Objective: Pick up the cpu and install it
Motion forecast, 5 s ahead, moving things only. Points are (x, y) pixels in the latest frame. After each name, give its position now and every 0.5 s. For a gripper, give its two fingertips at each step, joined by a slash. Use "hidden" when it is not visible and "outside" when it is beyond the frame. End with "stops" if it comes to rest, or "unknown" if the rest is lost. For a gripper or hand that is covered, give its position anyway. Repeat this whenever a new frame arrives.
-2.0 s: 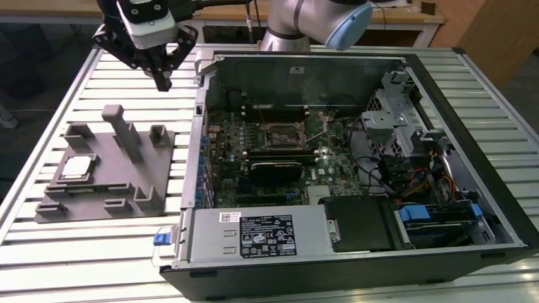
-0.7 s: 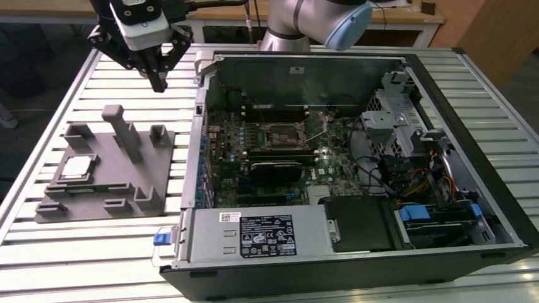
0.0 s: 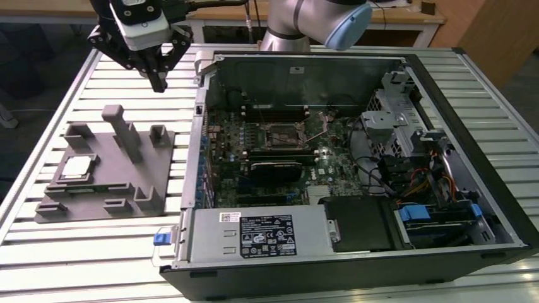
gripper: (164, 97)/(164, 97) (161, 97)/(161, 97) (155, 97)/(155, 97) (150, 97)/(150, 97) (143, 97)/(142, 97) (131, 96)/(131, 96) (125, 92)/(124, 92) (114, 91)/(114, 91) (106, 92)/(105, 92) (99, 95)/(98, 95) (86, 98)/(85, 98)

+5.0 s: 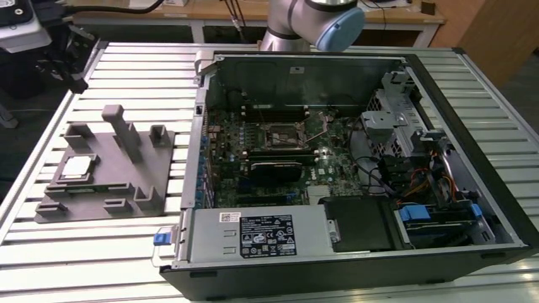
gripper: (86, 98)/(85, 98) (71, 99)/(70, 99) (59, 99)/(59, 99) (51, 100)/(51, 100) (44, 100)/(43, 100) (38, 101)/(38, 101) (38, 101)/(37, 101) (38, 101)/(37, 101) (38, 102)/(38, 102) (41, 106)/(41, 106) (43, 110)/(43, 110)

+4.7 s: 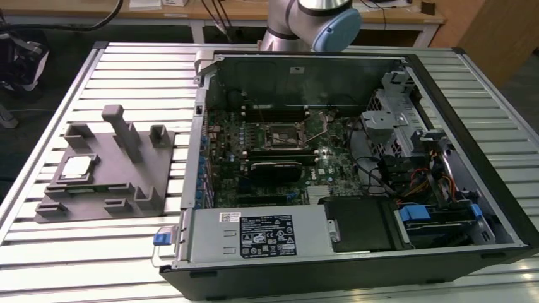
gripper: (42, 108)/(42, 108) (46, 112)/(43, 112) (52, 117)/(37, 116) (58, 119)/(30, 119) (61, 122)/(29, 123) (63, 126)/(31, 127) (64, 128)/(32, 130) (65, 131)/(33, 133) (68, 135)/(36, 137) (70, 138)/(39, 140) (75, 140)/(39, 142)

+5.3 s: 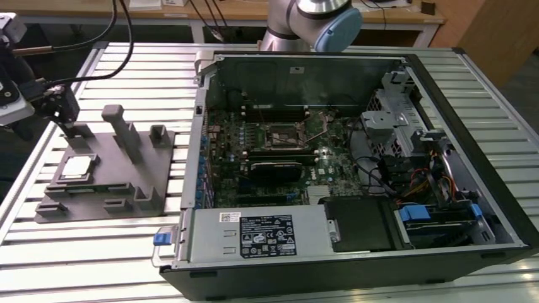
gripper: (77, 141)/(39, 144) (80, 144)/(43, 147) (82, 147)/(46, 149) (84, 150)/(48, 152) (87, 155)/(53, 157) (89, 157)/(55, 159) (90, 159)/(56, 161) (92, 161)/(58, 163) (93, 163)/(59, 164) (93, 165)/(60, 166) (95, 167)/(62, 168)

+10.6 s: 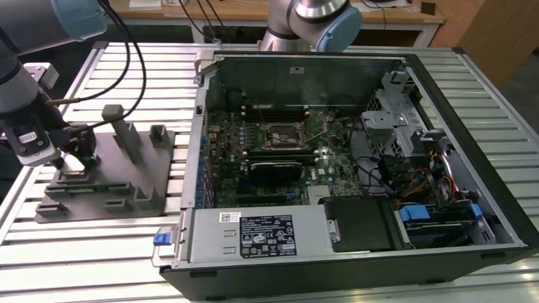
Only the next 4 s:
silver square CPU: (74, 163) (73, 162) (72, 160) (71, 159) (70, 158) (69, 156) stops
gripper: (93, 169)/(70, 170) (92, 168)/(69, 169) (92, 167)/(68, 168) (91, 166)/(68, 167) (90, 165)/(66, 166) (89, 163)/(65, 164) stops

